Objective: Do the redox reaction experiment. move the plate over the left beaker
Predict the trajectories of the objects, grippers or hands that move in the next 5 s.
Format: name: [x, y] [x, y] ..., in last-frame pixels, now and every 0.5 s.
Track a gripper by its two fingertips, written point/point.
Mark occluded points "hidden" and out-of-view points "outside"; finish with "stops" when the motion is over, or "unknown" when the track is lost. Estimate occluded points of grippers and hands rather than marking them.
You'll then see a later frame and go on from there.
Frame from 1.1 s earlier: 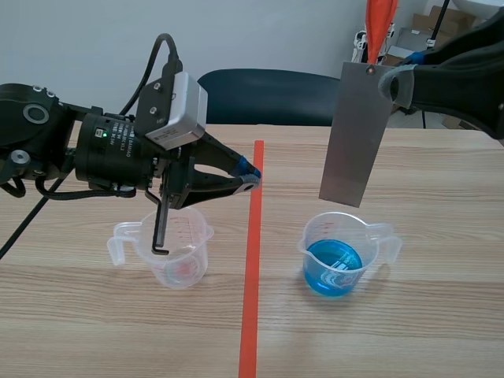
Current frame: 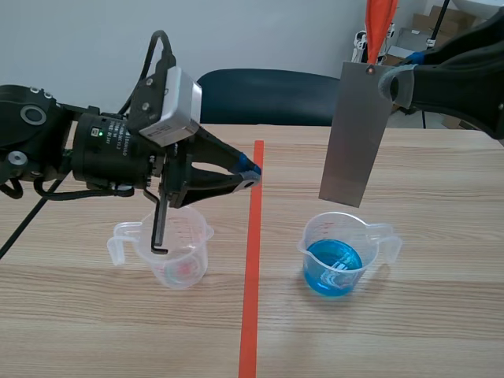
metal plate with orange ribbon: [356, 131] [339, 134] [299, 109] [234, 114] [172, 117] [135, 121] [133, 133] [131, 145] stops
robot's left gripper: [255, 180]/[255, 180] [160, 182]/[160, 182] [63, 275]/[63, 275] outside outside [4, 362]/[33, 376] outside outside stops
robot's right gripper: [394, 76]/[394, 76] [372, 77]/[372, 77] [325, 58]/[325, 58] [258, 70]/[259, 70] [180, 71]/[181, 70] [128, 62]/[129, 62] [132, 90]/[132, 90] [134, 95]/[134, 95] stops

